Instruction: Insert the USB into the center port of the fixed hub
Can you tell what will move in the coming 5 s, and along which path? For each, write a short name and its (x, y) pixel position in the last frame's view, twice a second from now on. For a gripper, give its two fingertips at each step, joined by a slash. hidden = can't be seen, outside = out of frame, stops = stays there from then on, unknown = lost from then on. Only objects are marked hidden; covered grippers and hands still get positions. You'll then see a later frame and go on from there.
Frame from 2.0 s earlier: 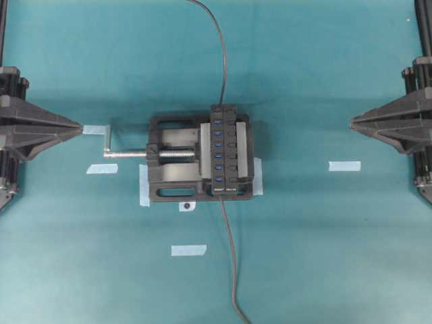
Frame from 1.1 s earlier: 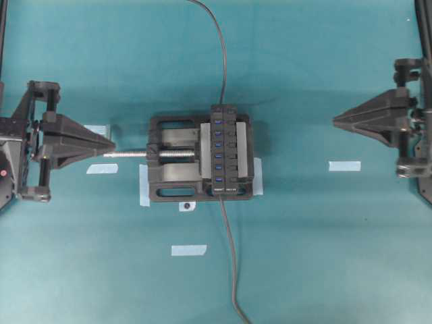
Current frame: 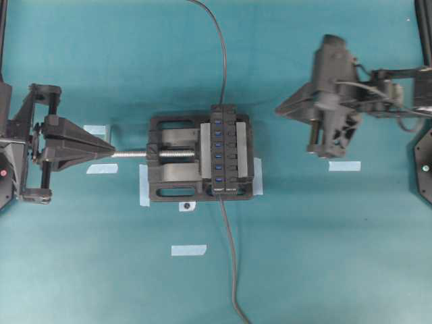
right gripper: (275, 109)/(275, 112) (252, 111)/(252, 114) (241, 105)/(241, 107) (234, 105)/(234, 108) (228, 105)/(228, 108) (225, 98)/(224, 113) (225, 87)/(223, 124) (217, 88)/(217, 126) (217, 90)/(215, 126) (215, 96)/(214, 122) (213, 102)/(213, 118)

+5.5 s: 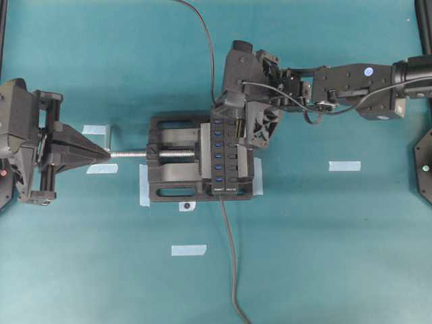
black USB plug with cable: (216, 109) (217, 104) (217, 113) (216, 121) (216, 125) (217, 133) (217, 139) stops
right gripper: (211, 108)/(211, 113) (212, 104)/(212, 109) (212, 113)/(212, 118) (211, 120)/(211, 125) (211, 124)/(211, 129) (212, 132)/(212, 137) (212, 138)/(212, 143) (213, 141)/(213, 146) stops

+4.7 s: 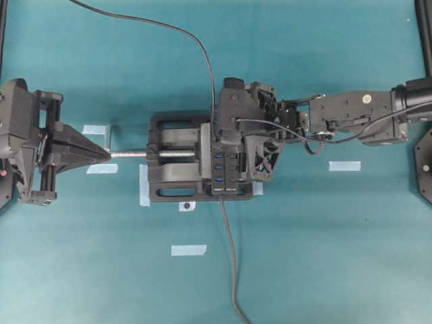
right gripper: (211, 142)/(211, 148) (212, 142)/(212, 148) (212, 142)/(212, 148) (212, 142)/(212, 148) (212, 142)/(212, 148) (212, 140)/(212, 150) (213, 131)/(214, 160) (215, 124)/(214, 159) (223, 118)/(221, 154) (239, 113)/(237, 149) (255, 108)/(252, 144)

